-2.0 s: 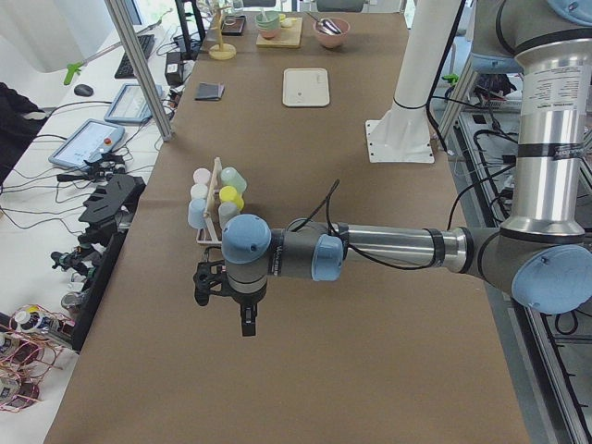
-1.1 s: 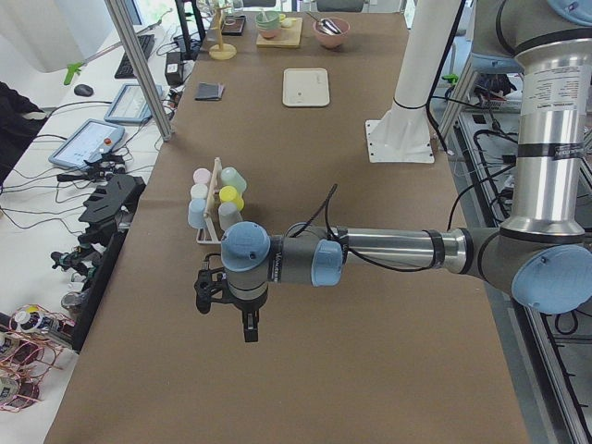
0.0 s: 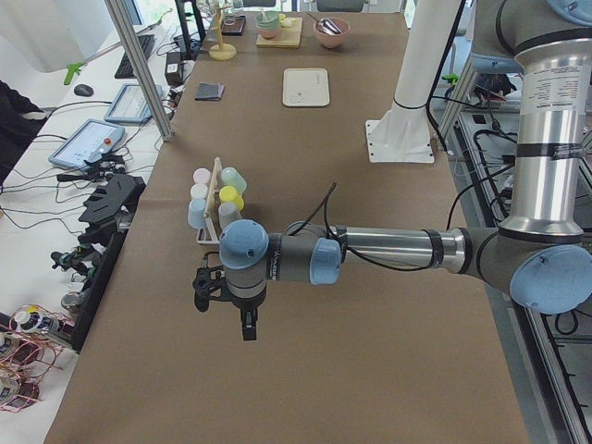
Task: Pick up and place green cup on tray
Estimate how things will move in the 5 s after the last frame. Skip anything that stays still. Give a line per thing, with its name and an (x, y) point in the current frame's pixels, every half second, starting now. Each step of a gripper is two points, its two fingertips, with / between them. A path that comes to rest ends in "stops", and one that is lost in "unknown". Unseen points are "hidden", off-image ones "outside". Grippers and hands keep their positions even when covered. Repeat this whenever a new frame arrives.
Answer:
robot's left gripper: (250, 331)/(250, 296) (251, 331)/(251, 296) (246, 316)/(245, 282) (247, 260)/(243, 231) (250, 211)/(247, 186) (251, 174)/(253, 153) (259, 156)/(264, 137) (268, 148)/(276, 130) (263, 142)/(284, 135) (259, 140)/(280, 151) (254, 139)/(268, 159)
robot's right gripper: outside outside outside outside (296, 6)/(297, 0) (295, 25)/(296, 20) (297, 43)/(298, 39) (301, 60)/(302, 56) (304, 67)/(304, 63) (304, 70)/(304, 66) (303, 70)/(303, 68)

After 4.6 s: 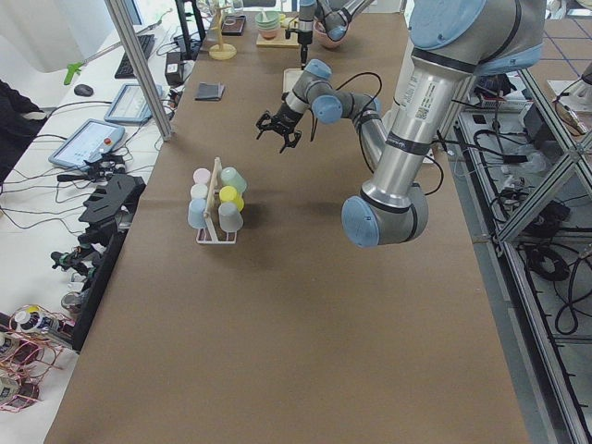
cream rectangular tray: (306, 87) (306, 87) (306, 87) (306, 87) (305, 88) (304, 90) (300, 95) (289, 108) (284, 119) (283, 129) (282, 133)
robot's left gripper: (258, 139)/(277, 155) (254, 143)/(267, 163) (255, 153)/(264, 173) (251, 157)/(259, 175) (249, 166)/(256, 183) (241, 169)/(249, 187) (234, 169)/(240, 186) (230, 171)/(236, 189) (227, 173)/(233, 191) (226, 175)/(231, 191) (224, 174)/(228, 187)
robot's right gripper: (303, 70)/(304, 66) (303, 70)/(303, 68) (303, 71)/(304, 68) (303, 72)/(303, 69) (302, 72)/(302, 71) (302, 72)/(302, 72) (296, 75)/(296, 75) (283, 85)/(283, 84) (283, 100)/(283, 100) (279, 110)/(279, 110) (278, 112)/(278, 112)

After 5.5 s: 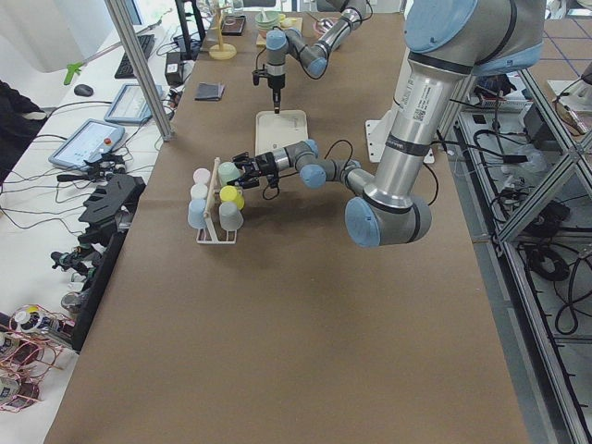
pale green cup: (231, 174) (231, 168) (231, 162) (232, 153) (233, 135) (234, 118) (244, 113) (260, 114) (276, 108) hidden hidden
robot's left gripper: (223, 171)/(227, 184) (224, 167)/(228, 180) (225, 161)/(228, 174) (222, 149)/(224, 163) (219, 133)/(221, 148) (225, 106)/(225, 124) (235, 109)/(242, 125) (255, 109)/(268, 113) (274, 108)/(288, 106) (280, 112)/(294, 108) (278, 117)/(292, 113)
robot's right gripper: (278, 113)/(278, 113) (278, 113)/(278, 113) (278, 113)/(279, 113) (279, 114)/(279, 111) (275, 106)/(277, 96) (268, 73)/(268, 63) (273, 37)/(271, 27) (294, 15)/(292, 6) (308, 9)/outside stops

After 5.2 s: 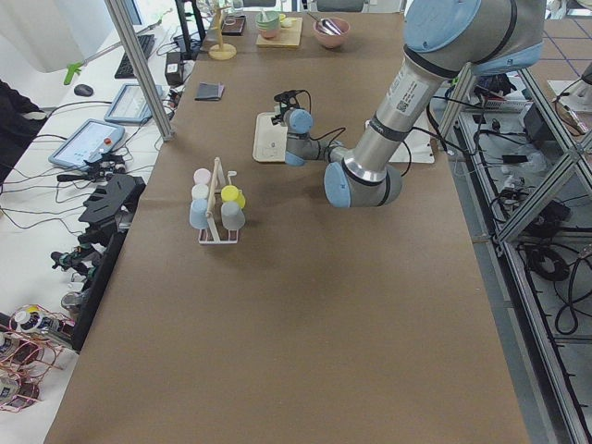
robot's left gripper: (278, 117)/(291, 113) (277, 120)/(291, 115) (278, 122)/(291, 117) (276, 122)/(292, 116) (275, 122)/(293, 116) (275, 122)/(293, 116) (270, 112)/(289, 106) (242, 99)/(261, 93) (226, 70)/(245, 65) (200, 86)/(218, 82) (165, 161)/(180, 142)
robot's right gripper: (307, 8)/outside (306, 9)/(306, 0) (304, 10)/(306, 2) (304, 9)/(306, 2) (303, 9)/(305, 2) (303, 9)/(305, 2) (303, 9)/(305, 2) (303, 9)/(305, 2) (303, 9)/(304, 1) (301, 9)/(303, 1) (295, 10)/(298, 2)

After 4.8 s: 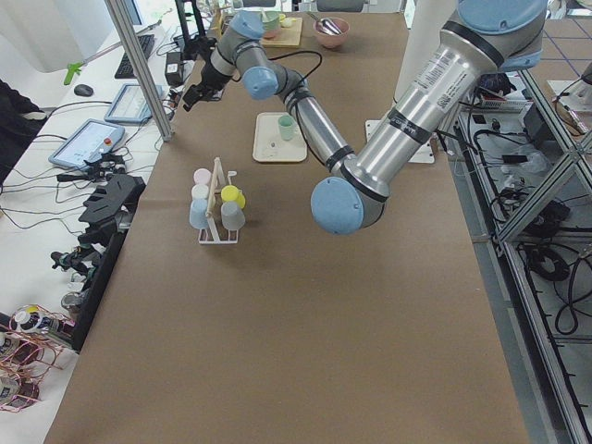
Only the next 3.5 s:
robot's left gripper: (178, 127)/(196, 115) (165, 221)/(174, 194) (210, 293)/(215, 260) (251, 327)/(254, 293) (260, 311)/(262, 277) stops

